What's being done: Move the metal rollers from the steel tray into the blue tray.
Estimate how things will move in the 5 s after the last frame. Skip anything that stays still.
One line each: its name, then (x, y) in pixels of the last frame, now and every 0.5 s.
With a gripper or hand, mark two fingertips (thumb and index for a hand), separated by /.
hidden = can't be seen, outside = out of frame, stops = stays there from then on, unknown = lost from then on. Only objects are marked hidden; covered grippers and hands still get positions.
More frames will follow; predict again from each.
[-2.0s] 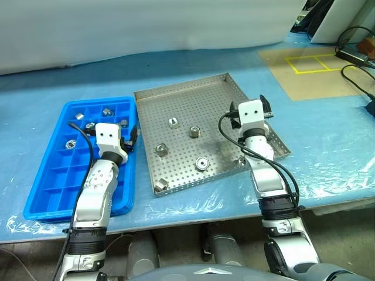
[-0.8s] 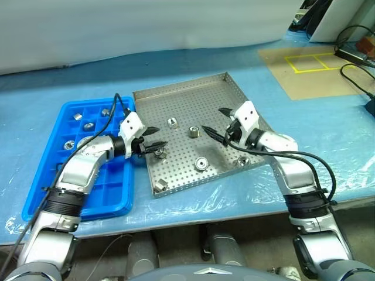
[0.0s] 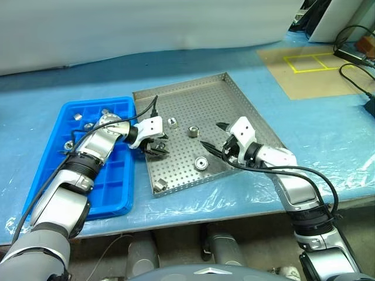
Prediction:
metal roller: (159, 148) (156, 154) (151, 144) (147, 133) (108, 141) (64, 161) hidden hidden hidden (77, 126) (113, 88)
metal roller: (201, 163) (201, 163) (201, 164) (201, 164) (207, 165) (218, 168) (219, 168) (216, 167) (211, 166) stops
metal roller: (172, 123) (172, 123) (172, 123) (172, 123) hidden hidden hidden hidden (185, 121) stops
metal roller: (193, 132) (193, 132) (193, 132) (193, 132) hidden hidden hidden hidden (204, 133) stops
metal roller: (160, 186) (160, 186) (160, 186) (159, 187) (164, 185) (174, 183) (175, 182) (173, 182) (168, 183) stops
left gripper: (169, 138)/(170, 153) (168, 148)/(166, 164) (161, 137)/(162, 152) (154, 126)/(158, 140) (111, 134)/(121, 144) (61, 154)/(79, 160) (75, 148)/(93, 156) (109, 136)/(127, 149) (133, 135)/(151, 149) (133, 137)/(150, 151) (133, 138)/(149, 152)
right gripper: (200, 141)/(216, 124) (199, 139)/(216, 122) (194, 138)/(209, 120) (188, 137)/(201, 118) (170, 145)/(178, 124) (151, 147)/(156, 123) (155, 147)/(160, 123) (165, 146)/(171, 123) (174, 147)/(182, 126) (176, 146)/(184, 124) (177, 146)/(185, 124)
human hand: outside outside outside outside outside outside outside outside (57, 160)/(67, 154) (72, 127)/(82, 120) (86, 97)/(93, 93)

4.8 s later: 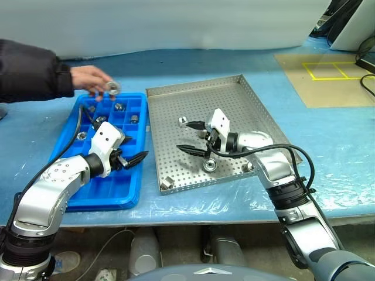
metal roller: (210, 165) (209, 165) (208, 165) (207, 164) (200, 164) (197, 164) (196, 164) (197, 163) (189, 155) (168, 136) (112, 138)
metal roller: (183, 122) (183, 122) (182, 122) (182, 122) (172, 123) (168, 123) (168, 124) (168, 124) (170, 124) (171, 124) hidden
metal roller: (203, 133) (203, 132) (202, 132) (202, 131) hidden (189, 131) (189, 131) (189, 131) (190, 131) (192, 132) hidden
metal roller: (167, 183) (167, 183) (166, 183) (165, 183) (160, 185) (157, 186) (156, 187) (157, 187) (159, 188) (160, 187) (168, 185)
left gripper: (132, 138)/(149, 152) (133, 138)/(149, 152) (148, 132)/(163, 147) (170, 127)/(183, 144) (198, 134)/(206, 153) (198, 144)/(202, 165) (198, 153)/(197, 175) (199, 155)/(199, 174) (191, 147)/(194, 163) (170, 130)/(175, 145) (109, 133)/(123, 143)
right gripper: (176, 146)/(185, 124) (178, 145)/(186, 124) (184, 144)/(194, 124) (195, 144)/(207, 124) (219, 150)/(234, 131) (227, 152)/(244, 135) (223, 163)/(240, 145) (220, 172)/(235, 152) (215, 169)/(229, 149) (202, 160)/(212, 138) (178, 155)/(183, 131)
human hand: (107, 89)/(114, 83) (55, 108)/(62, 108) outside outside outside outside outside outside outside outside outside

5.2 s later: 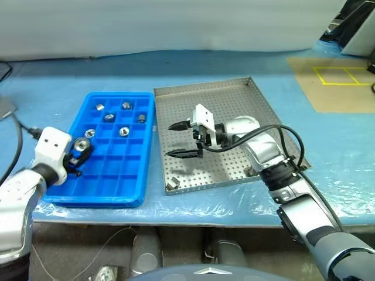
metal roller: (81, 145) (79, 153) (84, 154) hidden hidden (60, 177) (61, 177) (59, 179) (56, 181) hidden hidden
metal roller: hidden hidden hidden hidden (186, 122) (173, 124) (174, 122) (171, 122) (174, 125) (129, 135) (77, 153)
metal roller: hidden hidden hidden hidden (206, 132) (194, 132) (195, 132) (193, 132) (194, 134) (200, 132) hidden
metal roller: (173, 184) (180, 181) (179, 181) (177, 182) (169, 184) (161, 186) (162, 186) (160, 186) (159, 188) (163, 187) (178, 183)
left gripper: (74, 140)/(93, 147) (69, 150)/(88, 153) (74, 150)/(94, 154) (95, 131)/(115, 141) (148, 109)/(162, 123) (173, 106)/(186, 116) (173, 115)/(183, 128) (172, 118)/(180, 125) (178, 121)/(185, 131) (128, 127)/(140, 139) (71, 146)/(92, 151)
right gripper: (165, 153)/(168, 129) (165, 159)/(165, 134) (168, 157)/(169, 134) (172, 155)/(175, 131) (189, 148)/(197, 126) (206, 152)/(220, 133) (207, 150)/(223, 132) (207, 148)/(223, 129) (203, 150)/(217, 129) (179, 144)/(188, 121) (158, 154)/(159, 128)

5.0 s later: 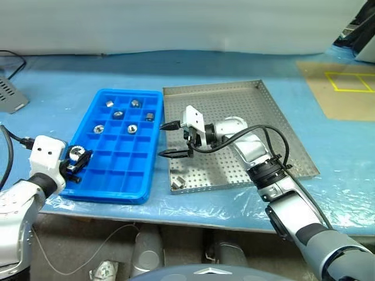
metal roller: hidden hidden hidden hidden (68, 171) (53, 183) (52, 186) (51, 187) (52, 185) (65, 176) (79, 165)
metal roller: (77, 153) (93, 140) hidden hidden (88, 153) (74, 163) (73, 165) (73, 166) (74, 164) (86, 157) (100, 149)
metal roller: hidden hidden hidden hidden (203, 132) (190, 131) (191, 132) (189, 132) (175, 129) (140, 142) (108, 161)
metal roller: (178, 183) (178, 182) (176, 182) (175, 182) (165, 184) (156, 187) (156, 188) (155, 188) (156, 188) (164, 186) (173, 185)
left gripper: (71, 146)/(92, 151) (87, 136)/(105, 139) (104, 129)/(123, 135) (117, 121)/(138, 133) (171, 115)/(183, 129) (191, 117)/(202, 131) (192, 125)/(203, 142) (189, 127)/(198, 136) (176, 122)/(185, 133) (139, 136)/(153, 144) (103, 155)/(122, 160)
right gripper: (158, 154)/(159, 128) (164, 154)/(168, 130) (169, 151)/(175, 128) (173, 148)/(180, 125) (197, 144)/(207, 124) (216, 147)/(233, 130) (220, 149)/(237, 133) (214, 145)/(232, 128) (204, 142)/(220, 123) (183, 146)/(193, 125) (163, 153)/(167, 130)

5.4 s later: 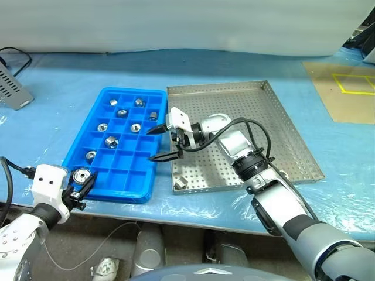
metal roller: (91, 156) hidden hidden hidden (54, 183) (47, 189) hidden hidden hidden hidden hidden
metal roller: (112, 142) (111, 142) (109, 143) hidden (76, 163) (69, 168) hidden (99, 148) (101, 147) stops
metal roller: (82, 176) (88, 178) (94, 178) (82, 188) (69, 199) (61, 207) hidden hidden hidden hidden hidden
metal roller: (180, 183) (180, 183) (178, 182) (167, 183) (158, 186) (152, 188) (152, 187) (167, 183) (172, 183) stops
left gripper: (74, 170)/(97, 172) (90, 161)/(112, 168) (110, 147)/(128, 160) (154, 141)/(165, 158) (196, 141)/(202, 159) (205, 140)/(211, 159) (171, 135)/(180, 154) (133, 148)/(146, 168) (124, 159)/(141, 179) (132, 157)/(148, 175) (130, 155)/(146, 173)
right gripper: (148, 159)/(146, 133) (158, 157)/(159, 133) (171, 153)/(175, 129) (199, 149)/(210, 130) (228, 145)/(248, 130) (240, 147)/(262, 131) (221, 149)/(229, 125) (188, 167)/(184, 140) (183, 183)/(172, 158) (180, 186)/(169, 162) (174, 186)/(170, 170)

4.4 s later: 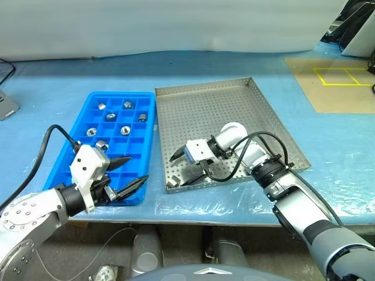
metal roller: hidden hidden hidden hidden hidden hidden (91, 155) (89, 155) (87, 156) hidden (57, 179)
metal roller: (102, 146) (102, 146) (102, 146) (103, 145) hidden hidden (111, 141) (109, 141) (108, 142) hidden (78, 160)
metal roller: hidden hidden hidden hidden (85, 184) (90, 180) (98, 175) (96, 175) (94, 176) hidden hidden
metal roller: (173, 183) (173, 181) (174, 175) (184, 155) (187, 137) (149, 138) (125, 142) (133, 142) (141, 143) hidden hidden
left gripper: (132, 157)/(149, 176) (130, 156)/(146, 173) (129, 155)/(144, 172) (128, 147)/(142, 164) (116, 136)/(131, 150) (81, 148)/(103, 158) (63, 152)/(89, 161) (77, 143)/(101, 153) (91, 134)/(112, 145) (149, 131)/(162, 146) (174, 134)/(184, 151)
right gripper: (181, 186)/(169, 161) (176, 186)/(170, 168) (173, 180)/(172, 168) (183, 161)/(184, 149) (185, 142)/(189, 131) (146, 143)/(150, 131) (124, 146)/(127, 133) (135, 139)/(136, 125) (147, 132)/(145, 118) (196, 133)/(200, 119) (219, 147)/(223, 133)

